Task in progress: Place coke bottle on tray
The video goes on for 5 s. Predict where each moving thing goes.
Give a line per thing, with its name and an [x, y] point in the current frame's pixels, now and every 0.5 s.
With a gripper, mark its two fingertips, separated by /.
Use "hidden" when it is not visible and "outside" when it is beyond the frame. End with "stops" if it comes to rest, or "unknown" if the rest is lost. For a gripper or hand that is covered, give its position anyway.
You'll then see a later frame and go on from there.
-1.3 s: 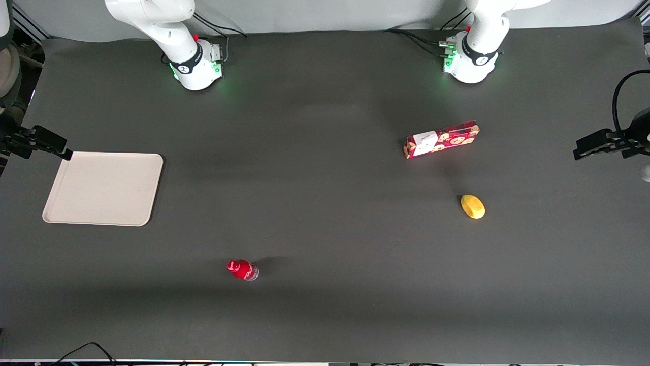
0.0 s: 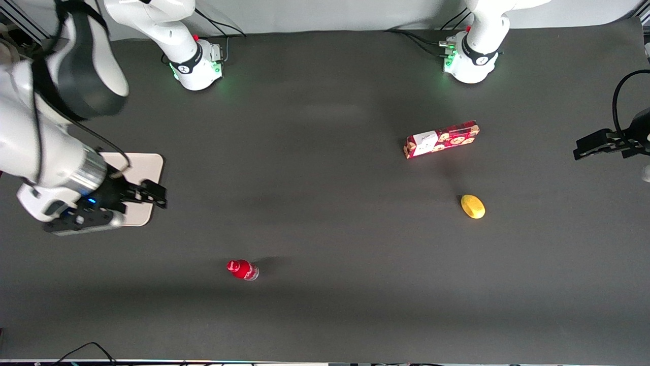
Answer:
red coke bottle: [243, 270] [243, 270] [243, 270] [243, 270] [243, 270] [242, 269] [216, 257] [143, 227] [90, 203] [67, 188] [44, 174]
gripper: [128, 210]/[164, 205] [185, 258]/[221, 253] [218, 274]/[250, 270] [219, 274]/[251, 270] [225, 272]/[249, 269] [231, 267]/[243, 265] [216, 260]/[229, 260] [127, 220]/[142, 222] [21, 188]/[38, 189] outside/[10, 167] [15, 164]/[28, 162]

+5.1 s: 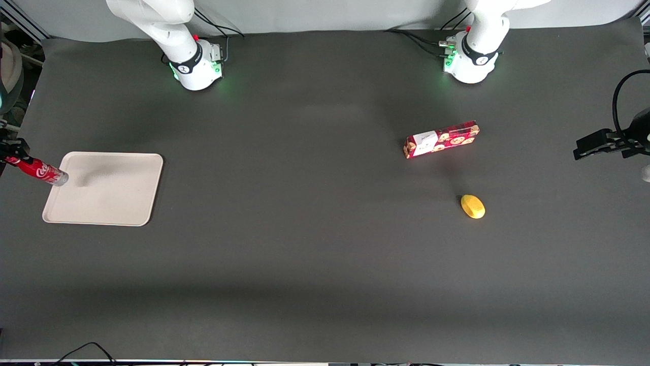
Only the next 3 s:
gripper: [20, 165]/[33, 163] [29, 169]/[40, 167] [31, 170]/[42, 168] [30, 171]/[43, 169] [18, 173]/[45, 168] outside/[28, 183] [18, 188]/[57, 185]

